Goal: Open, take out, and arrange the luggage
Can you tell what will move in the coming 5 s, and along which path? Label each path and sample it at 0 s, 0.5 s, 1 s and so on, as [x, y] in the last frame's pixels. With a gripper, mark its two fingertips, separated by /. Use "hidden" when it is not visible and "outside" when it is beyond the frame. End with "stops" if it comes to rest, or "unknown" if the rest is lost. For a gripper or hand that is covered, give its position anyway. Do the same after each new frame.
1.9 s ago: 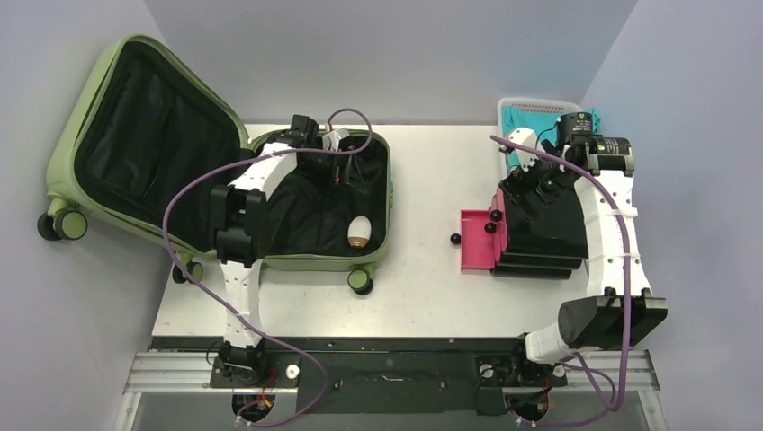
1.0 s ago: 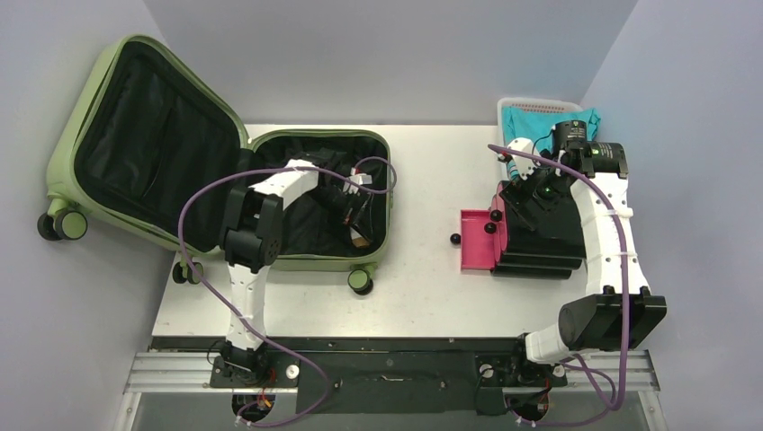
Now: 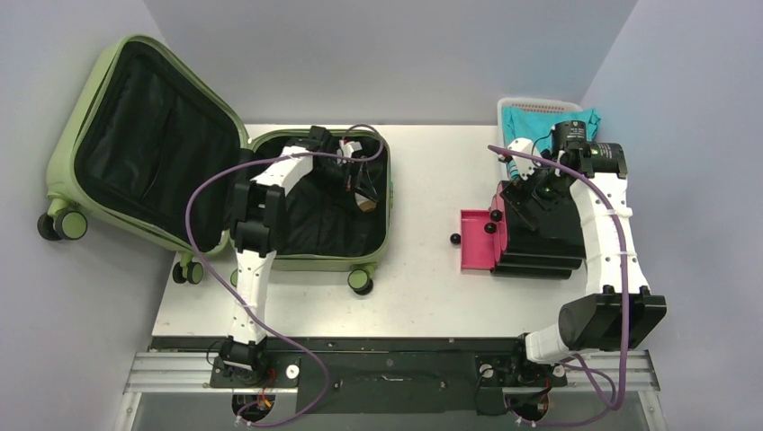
white bottle with gold cap: [364, 198] [366, 198] [369, 198] [369, 199] [366, 202] [365, 206] [366, 213] [368, 222] [373, 234] [377, 242] [371, 242]
left gripper: [353, 194]/[377, 199] [354, 191]/[378, 196] [355, 188]/[379, 192] [353, 186]/[376, 188] [348, 184]/[371, 183] [348, 187]/[369, 185] [353, 197]/[373, 198] [356, 206]/[377, 211] [356, 213]/[379, 225] [356, 219]/[383, 232] [355, 224]/[381, 238]

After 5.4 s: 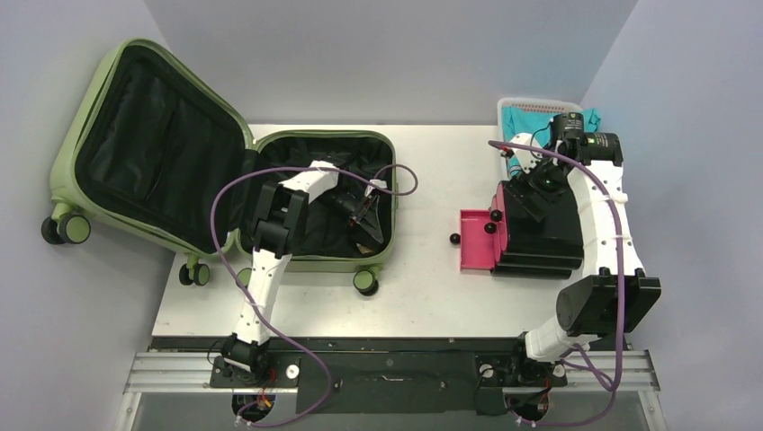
left gripper: [354, 227]/[380, 243] [350, 223]/[375, 235] [344, 221]/[364, 229] [344, 223]/[363, 231] [349, 233]/[367, 240] [351, 233]/[369, 241] [351, 231]/[371, 238] [352, 232]/[372, 239] [352, 235]/[372, 243] [354, 239]/[373, 246] [359, 235]/[378, 242]
right gripper: [511, 199]/[538, 220] [511, 198]/[538, 220] [511, 198]/[538, 219] [511, 197]/[537, 218] [511, 195]/[537, 216] [512, 192]/[537, 213] [513, 187]/[539, 207] [514, 184]/[540, 204] [514, 183]/[540, 204] [512, 182]/[537, 202] [511, 176]/[538, 195]

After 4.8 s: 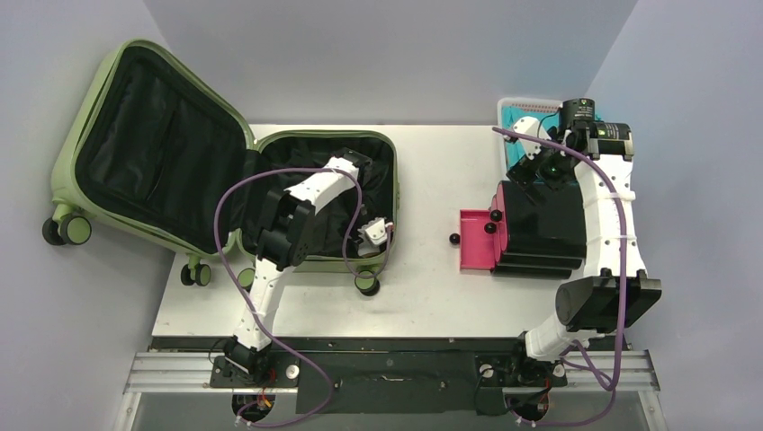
white bottle with gold cap: [368, 243] [379, 232] [377, 219] [372, 230] [371, 234] hidden hidden hidden hidden hidden hidden
left gripper: [354, 240]/[373, 248] [364, 226]/[383, 233] [362, 214]/[384, 218] [360, 224]/[381, 229] [358, 233]/[378, 239] [357, 237]/[377, 243] [356, 239]/[376, 245] [356, 218]/[376, 225] [356, 205]/[376, 214] stops
right gripper: [511, 181]/[536, 200] [509, 168]/[534, 188] [494, 154]/[512, 180] [477, 154]/[495, 180] stops

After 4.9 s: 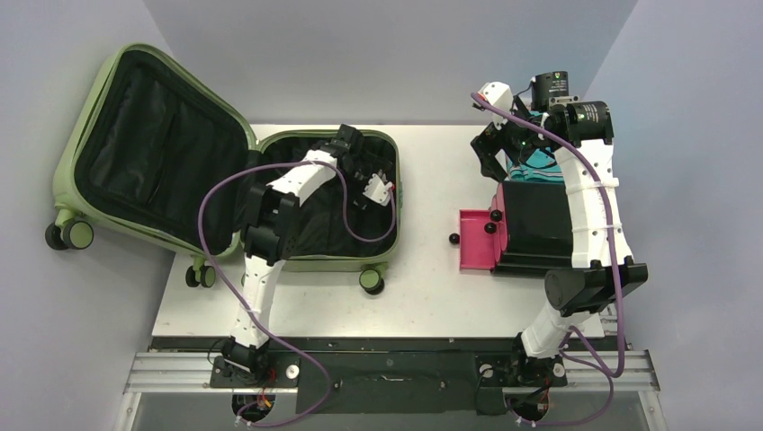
left gripper: [356, 205]/[376, 212] [364, 213]/[383, 215] [372, 211]/[388, 208] [383, 201]/[394, 194] [382, 198]/[393, 191] [380, 198]/[393, 191] [372, 193]/[388, 185] [367, 189]/[385, 181] [382, 198]/[398, 191] stops
right gripper: [476, 155]/[497, 182] [477, 155]/[499, 182] [478, 156]/[500, 183] [478, 158]/[500, 185] [479, 164]/[495, 192] [433, 185]/[443, 212] [420, 170]/[432, 187] [408, 156]/[420, 167] [409, 160]/[416, 193] [405, 168]/[412, 199] [404, 170]/[408, 198]

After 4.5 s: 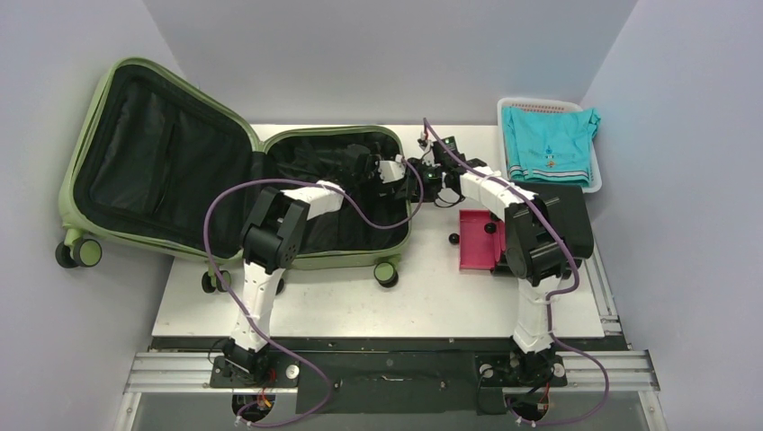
white bottle with gold cap: hidden hidden hidden hidden hidden [355, 168] [356, 165] [360, 163] [373, 168] [388, 178] [395, 183]
left gripper: [384, 198]/[399, 191] [384, 193]/[399, 186] [384, 188]/[399, 181] [381, 182]/[397, 176] [366, 176]/[383, 170] [356, 175]/[374, 167] [350, 167]/[368, 158] [352, 160]/[369, 149] [364, 159]/[380, 149] [382, 167]/[397, 158] [390, 171]/[404, 161]
right gripper: [405, 168]/[412, 199] [404, 170]/[409, 198] [404, 172]/[405, 198] [404, 174]/[403, 198] [408, 172]/[410, 198] [415, 160]/[412, 184] [416, 162]/[414, 182] [413, 174]/[421, 193] [407, 183]/[417, 205] [405, 185]/[407, 213] [404, 176]/[401, 204]

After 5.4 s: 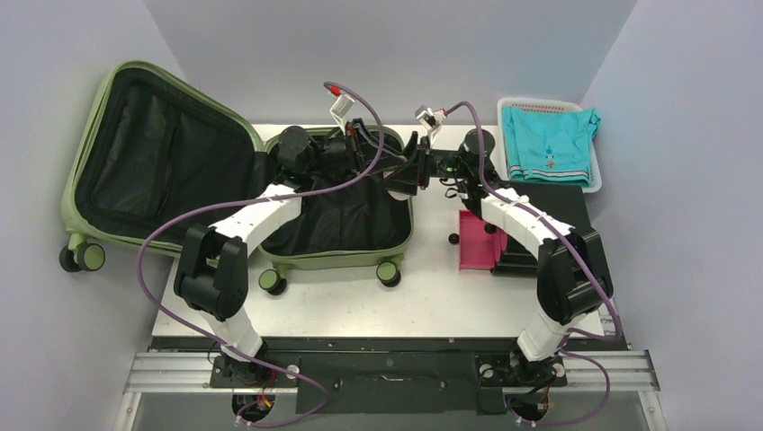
white bottle with gold cap: [399, 185] [397, 186] [396, 185] [396, 185] [400, 184] [419, 173] [469, 218] [472, 226] [473, 228] hidden hidden
left gripper: [393, 173]/[407, 161] [392, 174]/[407, 163] [392, 174]/[405, 164] [392, 174]/[406, 164] [391, 173]/[404, 163] [386, 169]/[387, 160] [356, 200]/[383, 187] [355, 216]/[383, 203] [353, 219]/[380, 206] stops
right gripper: [401, 162]/[386, 183] [402, 164]/[385, 188] [406, 176]/[396, 199] [405, 171]/[390, 194] [406, 166]/[389, 189] [417, 162]/[412, 182] [457, 213]/[476, 221] [461, 225]/[481, 229] [461, 231]/[482, 234] [462, 236]/[482, 240] [463, 241]/[482, 245]

